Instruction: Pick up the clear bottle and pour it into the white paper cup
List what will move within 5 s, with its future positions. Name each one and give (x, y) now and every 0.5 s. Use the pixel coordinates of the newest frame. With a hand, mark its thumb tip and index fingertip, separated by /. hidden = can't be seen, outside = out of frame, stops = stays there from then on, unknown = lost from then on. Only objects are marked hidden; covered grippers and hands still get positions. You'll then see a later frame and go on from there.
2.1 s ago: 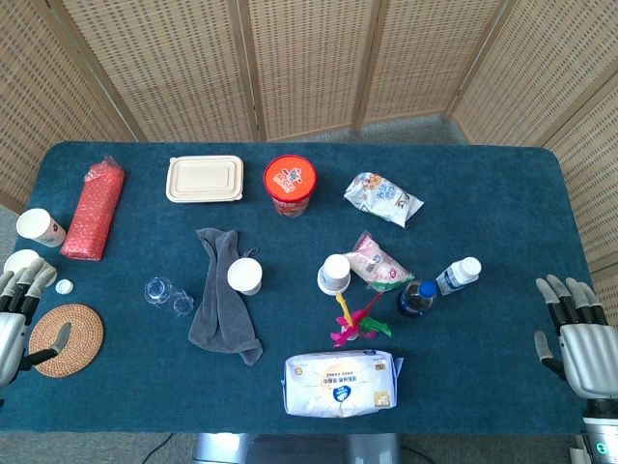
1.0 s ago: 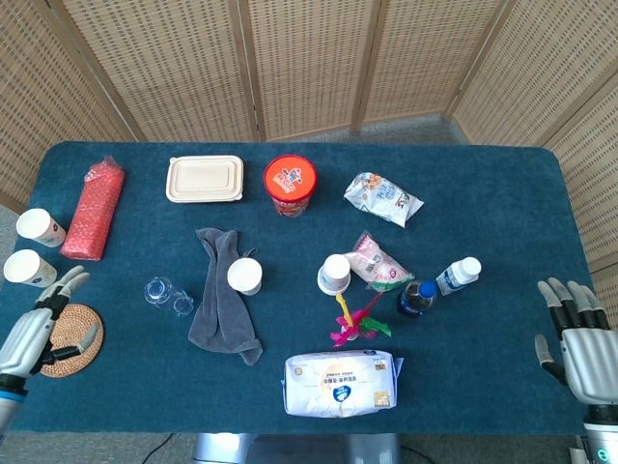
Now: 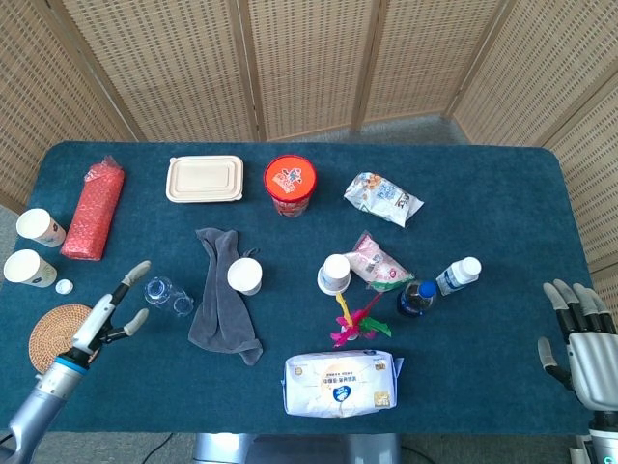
clear plastic bottle: (170, 297) (170, 297) (171, 296) (170, 296) (166, 295) (151, 283) (143, 268) (154, 254) (166, 246) (179, 243) (190, 242)
left robot hand: (146, 311)/(149, 266) (155, 310)/(159, 265) (163, 309)/(168, 265) (167, 310)/(174, 272) (164, 307)/(175, 281) (151, 297)/(162, 268) (143, 283)/(156, 252) (154, 268)/(171, 238) (166, 259)/(186, 233) (178, 255)/(198, 232) (189, 254)/(209, 233)
right robot hand: (542, 339)/(546, 284) (550, 342)/(556, 287) (560, 344)/(566, 288) (563, 346)/(570, 290) (566, 347)/(573, 291) (564, 346)/(571, 290) (564, 347)/(572, 292) (569, 351)/(578, 297) (572, 353)/(583, 299) (575, 356)/(588, 302) (578, 358)/(593, 305)

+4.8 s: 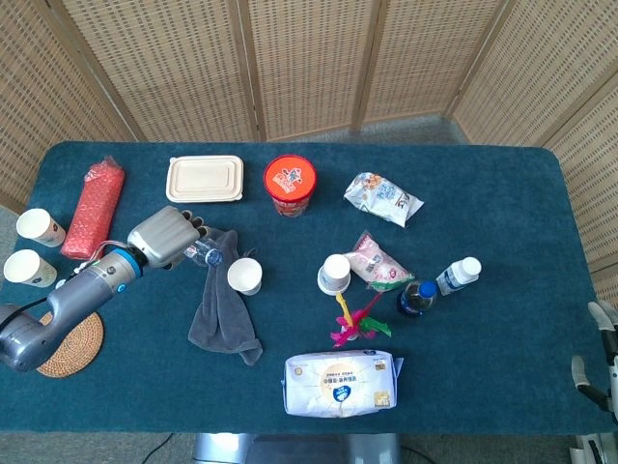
clear plastic bottle: (187, 243) (195, 241) (199, 238) (201, 234) (206, 230) (211, 228) (211, 230) (207, 233) (200, 237) (190, 242) (177, 248)
left robot hand: (185, 254)/(206, 233) (195, 254)/(214, 234) (203, 252)/(220, 234) (206, 251)/(224, 232) (213, 248)/(228, 227) (218, 246)/(232, 223) (217, 247)/(232, 225) (211, 251)/(231, 229) (202, 253)/(225, 230) (193, 251)/(206, 220) (180, 259)/(179, 225)
right robot hand: (576, 357)/(591, 304) (580, 361)/(597, 308) (584, 364)/(602, 312) (587, 365)/(606, 313) (589, 367)/(610, 316) (591, 368)/(613, 318) (592, 369)/(614, 319) (590, 368)/(612, 318) (585, 365)/(604, 313) (577, 361)/(593, 309) (569, 358)/(583, 304)

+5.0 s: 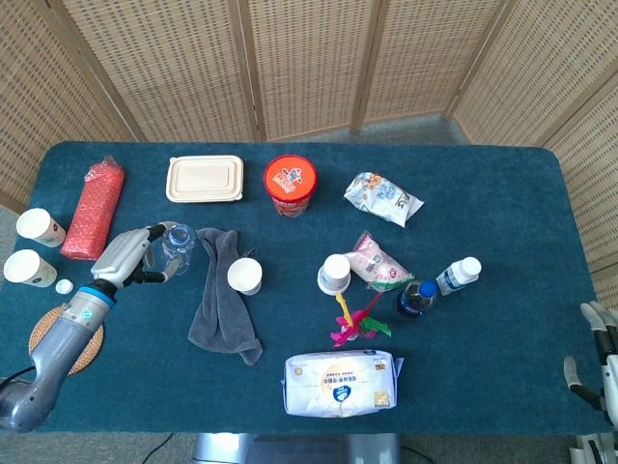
left robot hand: (180, 259)/(179, 225) (167, 259)/(155, 230) (168, 263)/(159, 233) (175, 261)/(168, 232) (186, 260)/(181, 231) (182, 264)/(175, 235) (181, 265)/(172, 235) (180, 263)/(174, 231) (180, 261)/(179, 226) (179, 259)/(178, 222) (181, 258)/(178, 218)
right robot hand: (569, 358)/(583, 304) (558, 353)/(570, 300) (556, 351)/(568, 297) (558, 350)/(570, 296) (562, 351)/(576, 297) stops

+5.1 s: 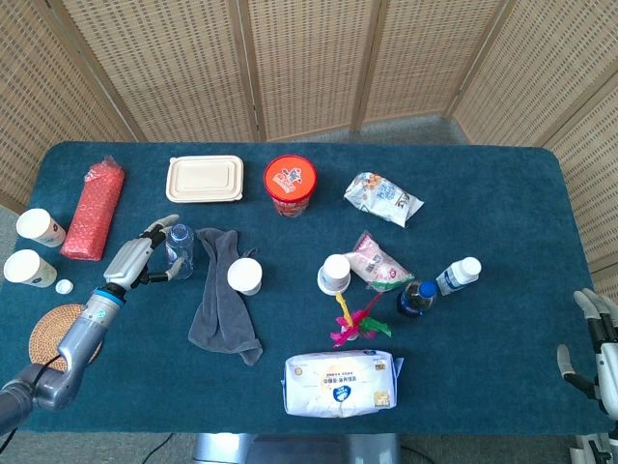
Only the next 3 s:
left robot hand: (182, 258)/(179, 218) (185, 260)/(179, 216) (178, 260)/(177, 224) (164, 266)/(163, 228) (132, 272)/(130, 229) (87, 283)/(79, 235) (60, 294)/(47, 242)
right robot hand: (562, 346)/(576, 293) (563, 346)/(577, 293) (563, 346)/(577, 292) (556, 343)/(568, 290) (550, 338)/(561, 284) (550, 332)/(558, 278) (553, 329)/(560, 275)

